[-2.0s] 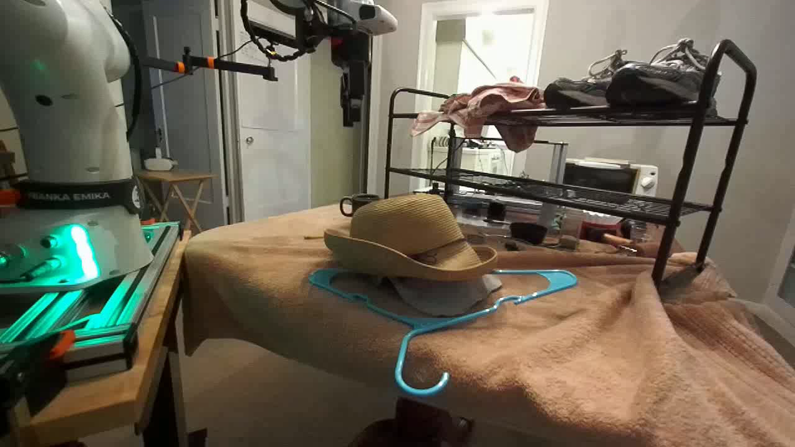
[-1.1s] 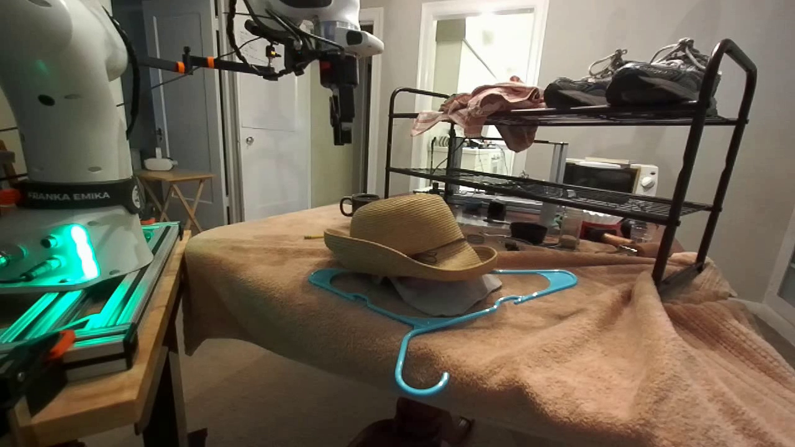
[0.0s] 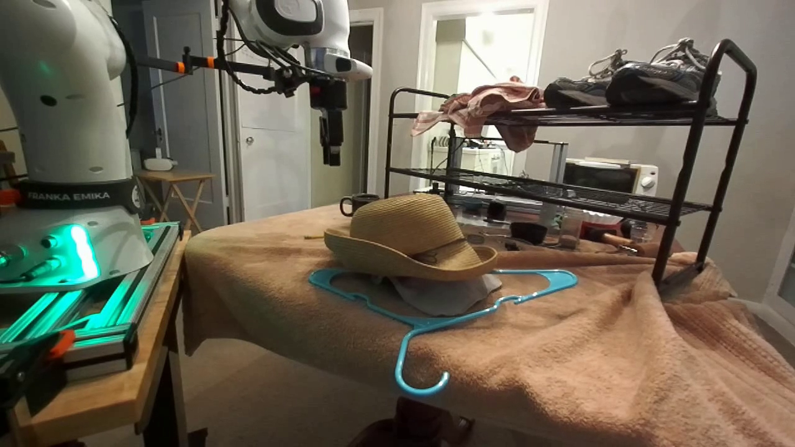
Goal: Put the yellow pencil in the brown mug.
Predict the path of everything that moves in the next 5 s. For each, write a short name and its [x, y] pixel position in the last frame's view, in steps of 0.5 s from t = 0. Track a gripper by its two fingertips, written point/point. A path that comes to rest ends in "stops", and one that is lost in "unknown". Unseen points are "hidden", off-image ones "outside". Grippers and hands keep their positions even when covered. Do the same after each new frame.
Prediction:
yellow pencil: [339, 236] [339, 236] [339, 236] [339, 236] [339, 236] [339, 236] [339, 236] [339, 236] [339, 236] [341, 235] [355, 212]
gripper: [335, 166]/[328, 165] [328, 202]/[325, 195] [320, 227]/[319, 217] [330, 232]/[327, 221] [332, 233]/[329, 221] [342, 231]/[335, 220] [349, 238]/[342, 229] [353, 239]/[348, 232] [355, 238]/[351, 233] [355, 237]/[354, 236] [371, 219]/[370, 218]

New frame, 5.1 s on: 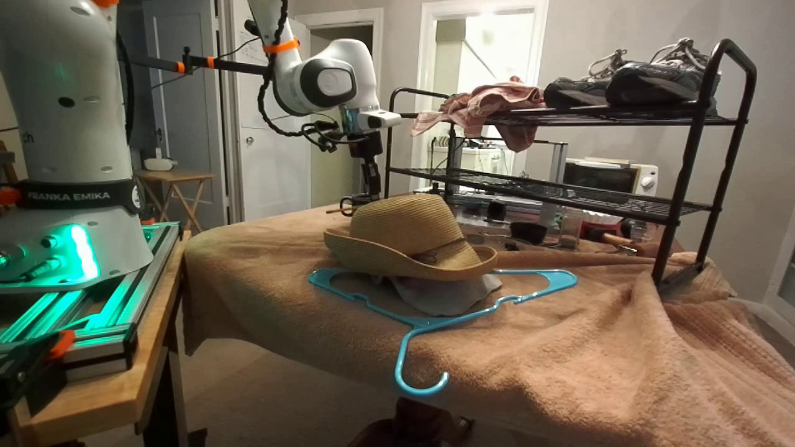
yellow pencil: [359, 205] [363, 177] [370, 160] [375, 160] [371, 176] [367, 185] [368, 183] [375, 177] [388, 166] [387, 173] [385, 178]
gripper: [376, 209]/[375, 208] [376, 174]/[375, 173] [380, 154]/[379, 153] [388, 155]/[388, 154] [384, 176]/[384, 174] [373, 187]/[372, 186] [375, 185]/[375, 183] [389, 167]/[389, 165] [399, 162]/[399, 160] [397, 171]/[397, 169] [396, 174]/[396, 172]

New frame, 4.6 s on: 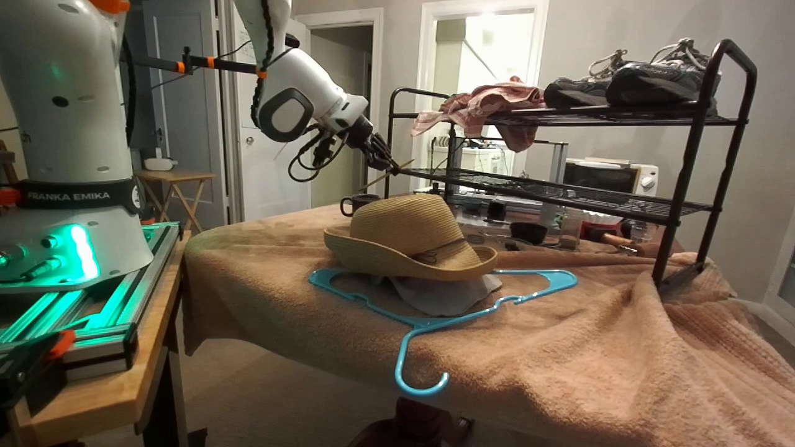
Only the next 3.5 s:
yellow pencil: [386, 175] [385, 179] [384, 183] [383, 186] [383, 190] stops
gripper: [396, 172]/[396, 170] [396, 174]/[396, 172] [394, 180]/[394, 179] [393, 185]/[392, 183] [392, 185]/[391, 175] [394, 167]/[391, 151] [378, 170]/[378, 160] [350, 193]/[347, 188]

